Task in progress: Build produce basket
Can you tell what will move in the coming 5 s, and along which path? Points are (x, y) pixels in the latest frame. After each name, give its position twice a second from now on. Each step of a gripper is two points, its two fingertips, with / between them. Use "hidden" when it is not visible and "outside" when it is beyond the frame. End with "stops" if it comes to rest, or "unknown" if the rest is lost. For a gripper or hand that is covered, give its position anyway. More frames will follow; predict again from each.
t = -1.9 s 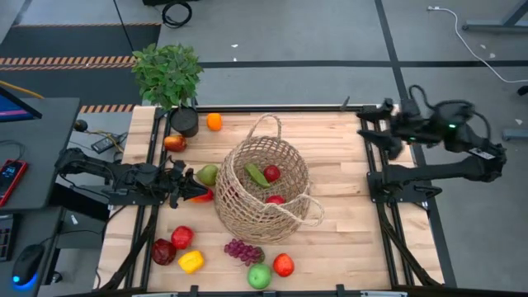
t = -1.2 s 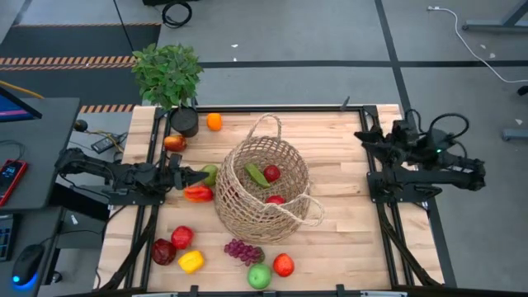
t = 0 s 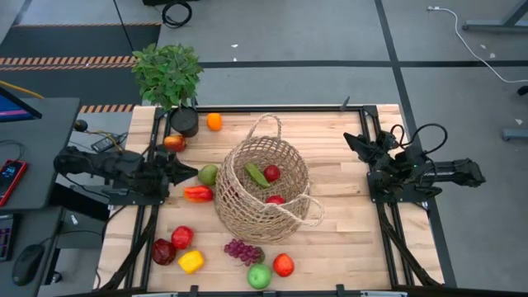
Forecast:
red-orange mango: (198, 194) (198, 194) (198, 194) (198, 194) (198, 194) (198, 194) (198, 194) hidden hidden (198, 196) (199, 177)
robot's left gripper: (198, 171)/(198, 173) (199, 170)/(199, 174) (202, 173)/(202, 177) (193, 184)/(194, 192) (191, 191)/(192, 203) (194, 188)/(197, 200) (197, 180)/(199, 200) (199, 183)/(200, 203) (201, 186)/(202, 203) (196, 187)/(199, 201) (185, 184)/(191, 198)
robot's right gripper: (350, 140)/(343, 134) (346, 155)/(339, 149) (336, 167)/(332, 163) (329, 167)/(328, 164) stops

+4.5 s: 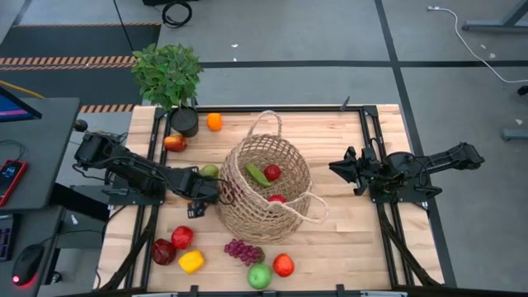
red-orange mango: (198, 196) (199, 177) (200, 159) (201, 140) (215, 137) (183, 97) (174, 83) (229, 98) (267, 107) (285, 123) (292, 144)
robot's left gripper: (196, 187)/(199, 201) (185, 184)/(191, 198) (193, 166)/(197, 179) (203, 130)/(206, 145) (217, 126)/(220, 142) (191, 86)/(176, 101) (178, 70)/(162, 87) (233, 88)/(231, 106) (265, 97)/(276, 115) (282, 113)/(292, 131) (296, 134)/(293, 151)

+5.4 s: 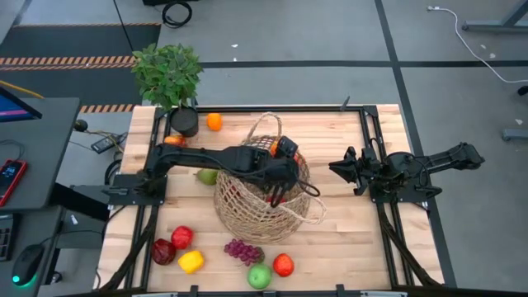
red-orange mango: (283, 153) hidden hidden (257, 187) stops
robot's left gripper: (290, 154)/(282, 168) (286, 173)/(277, 187) (272, 173)/(267, 187) (262, 180)/(258, 194) (257, 177)/(254, 196) (272, 163)/(271, 184) (272, 123)/(278, 144) (218, 123)/(227, 140) (199, 156)/(206, 168) (201, 175)/(209, 183) (198, 167)/(207, 170)

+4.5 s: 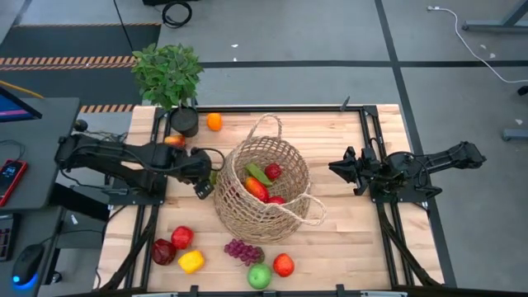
green pear: (208, 175) hidden hidden hidden hidden hidden (210, 154) (206, 138) (192, 120) (192, 107) (212, 98)
robot's left gripper: (201, 175)/(209, 183) (198, 167)/(207, 170) (200, 164)/(214, 167) (203, 166)/(216, 171) (203, 170)/(215, 174) (202, 170)/(214, 175) (204, 158)/(214, 159) (204, 132)/(208, 131) (188, 110)/(182, 113) (180, 92)/(182, 104) (203, 87)/(217, 109)

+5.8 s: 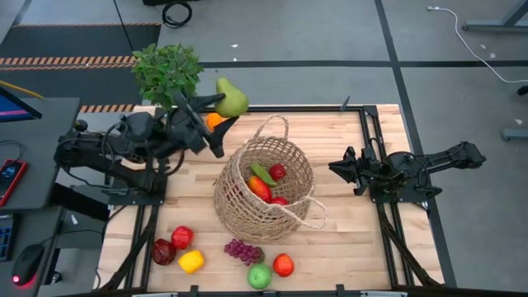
red-orange mango: (259, 189) (259, 189) (259, 189) (259, 189) (259, 189) (258, 190) (255, 195) (251, 200) (248, 204) stops
green pear: (231, 98) (234, 97) (258, 117) (286, 142) (305, 163) (296, 169) (294, 174) (291, 179) (289, 182) stops
robot's left gripper: (225, 93)/(238, 113) (227, 86)/(231, 91) (257, 114)/(256, 109) (289, 153)/(290, 147) (299, 156)/(307, 154) (285, 167)/(298, 167) (271, 173)/(285, 176) (270, 175)/(286, 180) (279, 170)/(295, 176) (286, 159)/(289, 172) (209, 235)/(211, 251)

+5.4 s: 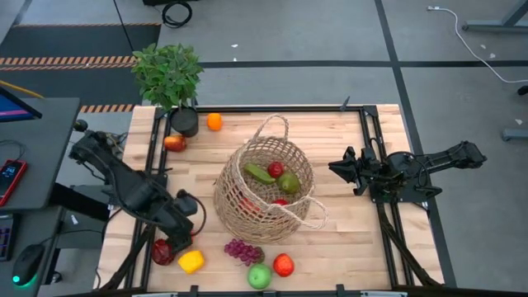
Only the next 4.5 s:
bright red apple: (182, 238) hidden hidden hidden (183, 236) (189, 220) (200, 184) (202, 148) (203, 113) (205, 92)
robot's left gripper: (177, 222)/(187, 241) (165, 237)/(175, 255) (172, 233)/(184, 249) (182, 225)/(194, 241) (185, 225)/(194, 241) (186, 215)/(196, 229) (198, 166)/(207, 174) (198, 115)/(195, 121) (203, 94)/(193, 95) (220, 83)/(208, 85)

